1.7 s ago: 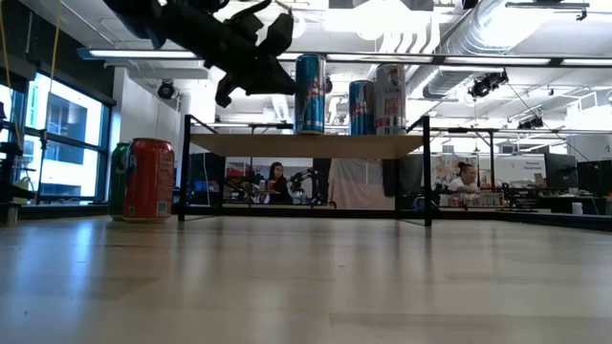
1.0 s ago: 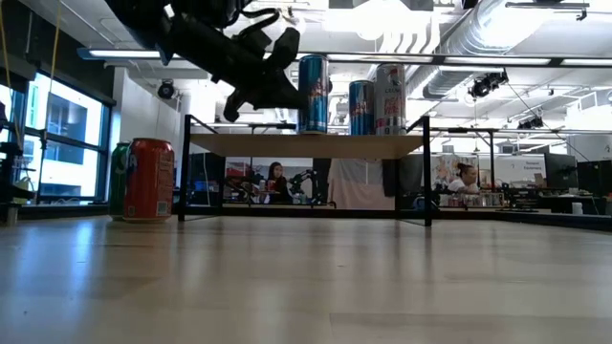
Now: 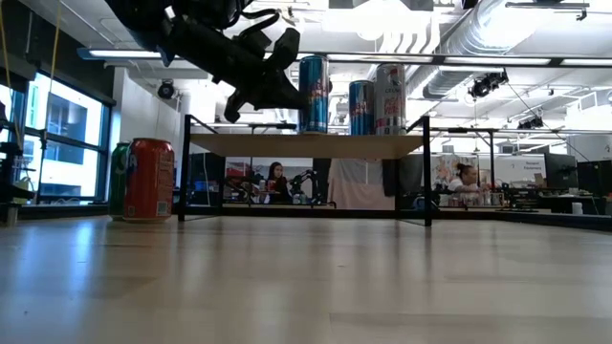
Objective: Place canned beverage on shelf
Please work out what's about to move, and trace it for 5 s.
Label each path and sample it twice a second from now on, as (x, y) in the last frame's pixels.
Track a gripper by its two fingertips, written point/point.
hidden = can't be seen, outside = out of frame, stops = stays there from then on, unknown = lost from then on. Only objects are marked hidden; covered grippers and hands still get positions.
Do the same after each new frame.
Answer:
robot's left gripper: (304, 106)/(304, 106) (304, 105)/(304, 105) (304, 105)/(304, 105) (304, 105)/(304, 105) (304, 105)/(304, 105) (304, 105)/(304, 105) (306, 97)/(306, 97) (312, 80)/(312, 80) (313, 68)/(313, 68) (292, 48)/(292, 48) (292, 40)/(292, 40)

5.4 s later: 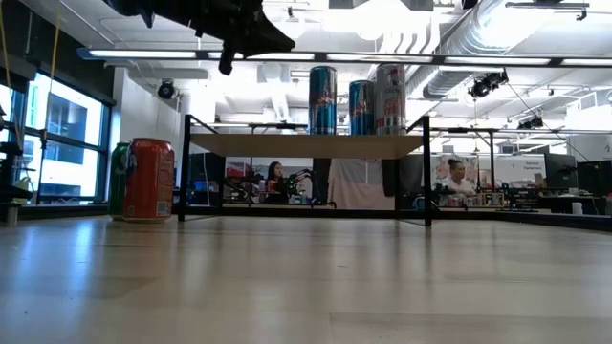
blue Red Bull can: (323, 102) (323, 102) (323, 102) (324, 102) (330, 102) (347, 103) (354, 103) (356, 103) (356, 103) (360, 103) (365, 104)
robot's left gripper: (292, 48)/(292, 48) (302, 71)/(302, 71) (299, 97)/(299, 97) (297, 108)/(297, 108) (308, 111)/(308, 111) (330, 110)/(330, 110) (336, 101)/(336, 101) (332, 102)/(332, 102) (335, 110)/(335, 110) (339, 102)/(339, 102) (346, 104)/(346, 104)

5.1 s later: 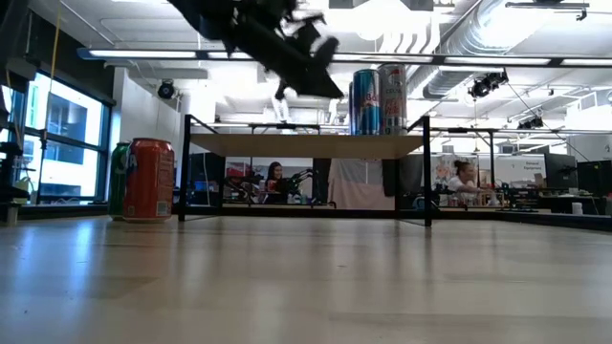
robot's left gripper: (340, 97)/(340, 97) outside outside outside outside stops
robot's right gripper: outside outside outside outside outside outside outside outside outside/(412, 2) outside/(413, 9) outside/(413, 9)

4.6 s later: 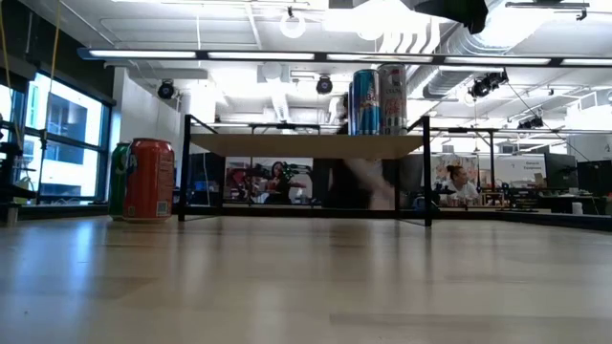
robot's right gripper: outside/(413, 9) outside/(413, 9) outside/(414, 10) outside/(413, 11) outside outside outside outside outside outside outside

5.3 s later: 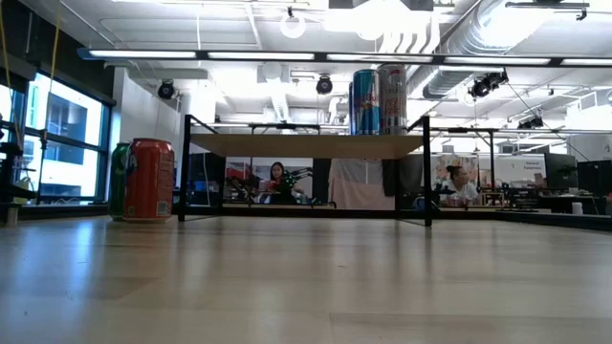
red soda can: hidden hidden hidden hidden hidden hidden (432, 24) hidden hidden hidden (316, 9)
robot's right gripper: outside outside outside outside outside outside outside/(411, 9) outside outside outside/(342, 2) outside/(342, 22)

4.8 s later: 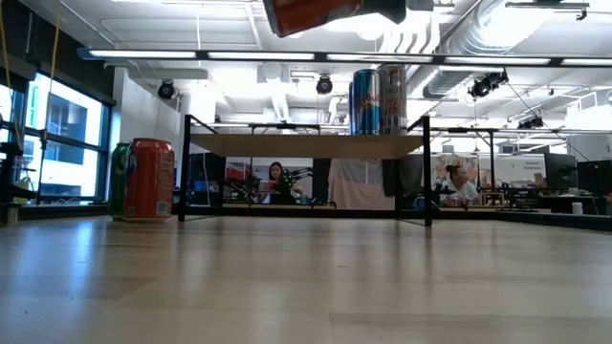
red soda can: (314, 1) (318, 21) (318, 21) (318, 21) (318, 21) (315, 23) (312, 28) (312, 60) (300, 175) (256, 204) (257, 204)
robot's left gripper: outside outside (292, 20)/outside (296, 17)/outside (297, 18)/outside (297, 19)/outside (310, 47)/(314, 8) (312, 57)/(317, 22) (293, 63)/(294, 58) (273, 58)/(273, 57) (241, 123)/(241, 119)
robot's right gripper: outside/(340, 15) outside/(344, 31) outside/(343, 31) outside/(343, 31) outside/(343, 31) outside/(342, 30) (329, 5)/(334, 37) (333, 10)/(336, 41) (334, 11)/(337, 43) (345, 20)/(347, 52) (403, 53)/(398, 77)

